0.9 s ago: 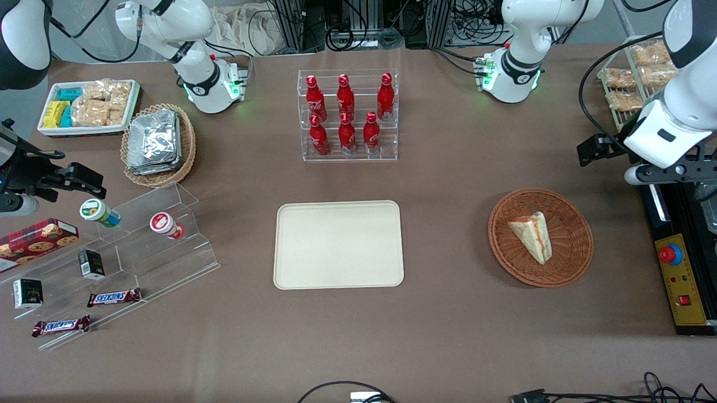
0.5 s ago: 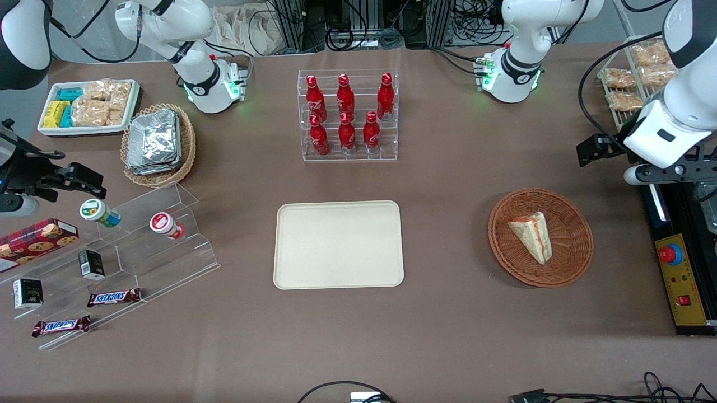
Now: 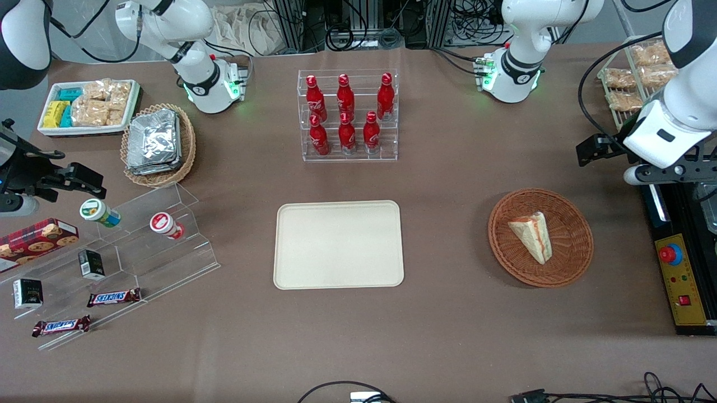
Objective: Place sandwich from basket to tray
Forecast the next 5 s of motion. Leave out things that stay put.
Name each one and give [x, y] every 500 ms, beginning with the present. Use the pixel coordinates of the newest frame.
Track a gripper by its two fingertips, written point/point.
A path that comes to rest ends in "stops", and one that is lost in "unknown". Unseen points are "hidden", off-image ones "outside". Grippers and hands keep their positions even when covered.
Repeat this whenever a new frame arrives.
triangular sandwich: [533, 236] [533, 236] [533, 236] [533, 236] [533, 237] [534, 239] [534, 241] [520, 244] [470, 250] [418, 259] hidden
gripper: [582, 162]/[627, 159] [582, 163]/[627, 160] [574, 171]/[616, 166] [547, 209]/[581, 196] [527, 232]/[555, 218] [518, 235]/[544, 221] [522, 234]/[535, 227] [516, 239]/[526, 232] [459, 246]/[465, 242] [414, 248]/[420, 248] [381, 242]/[387, 243]

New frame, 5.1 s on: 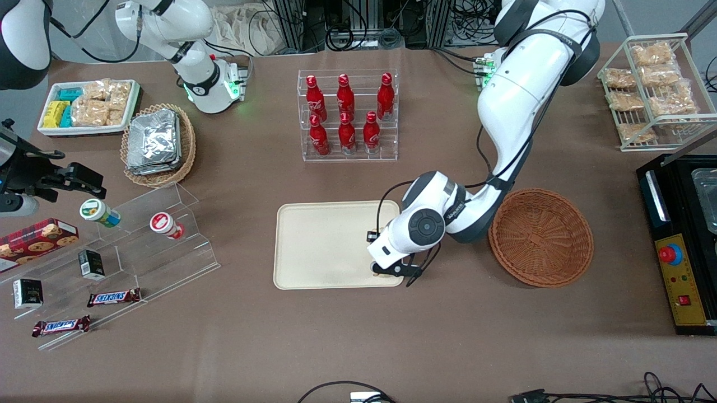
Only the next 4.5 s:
gripper: [381, 242]/[387, 242] [384, 238]/[390, 239] [381, 236]/[398, 237] [379, 235]/[410, 237] [452, 225]/[490, 222] [551, 179]/[598, 175] [589, 164]/[637, 160] [582, 162]/[628, 158] [582, 162]/[629, 158] [576, 158]/[622, 154]

